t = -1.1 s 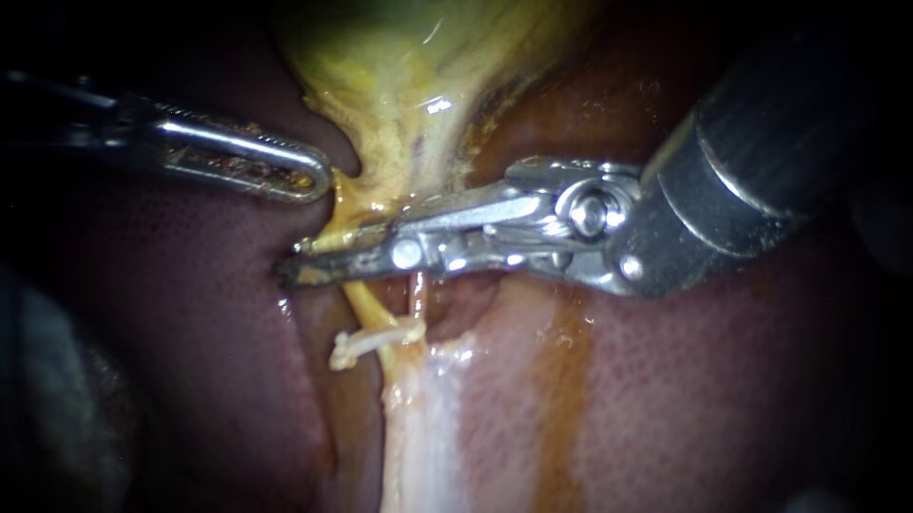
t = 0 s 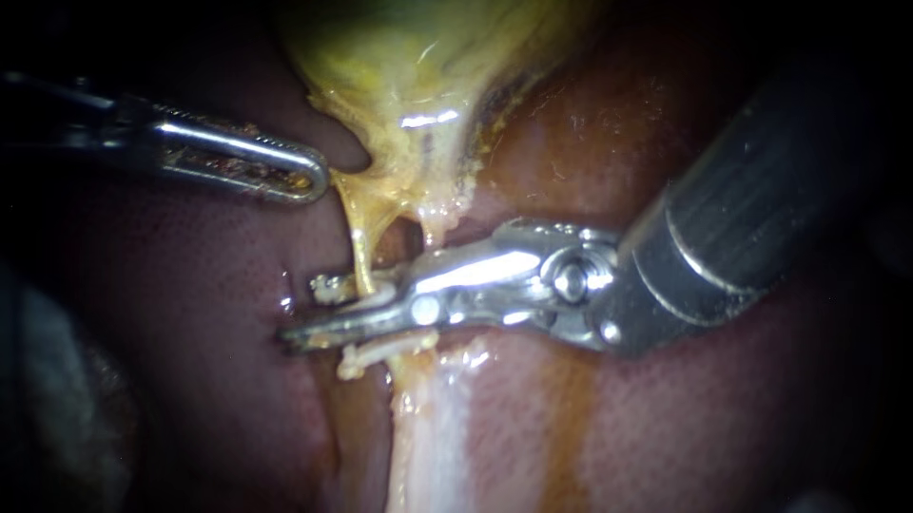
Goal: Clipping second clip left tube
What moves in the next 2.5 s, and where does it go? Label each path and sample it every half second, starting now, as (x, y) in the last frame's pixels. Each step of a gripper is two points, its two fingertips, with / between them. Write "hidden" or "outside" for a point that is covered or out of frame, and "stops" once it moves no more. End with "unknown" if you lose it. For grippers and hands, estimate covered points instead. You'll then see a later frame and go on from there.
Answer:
white surgical clip: (351, 305) (365, 335) (372, 363) (365, 368) (357, 373) (349, 378)
yellow tissue tube: (364, 276) (374, 285) (375, 294) (370, 299) (366, 305) (361, 311)
right gripper: (281, 339)/(311, 285) (300, 369)/(325, 313) (311, 403)/(330, 343) (302, 408)/(317, 354) (294, 412)/(304, 364) (285, 416)/(291, 375)

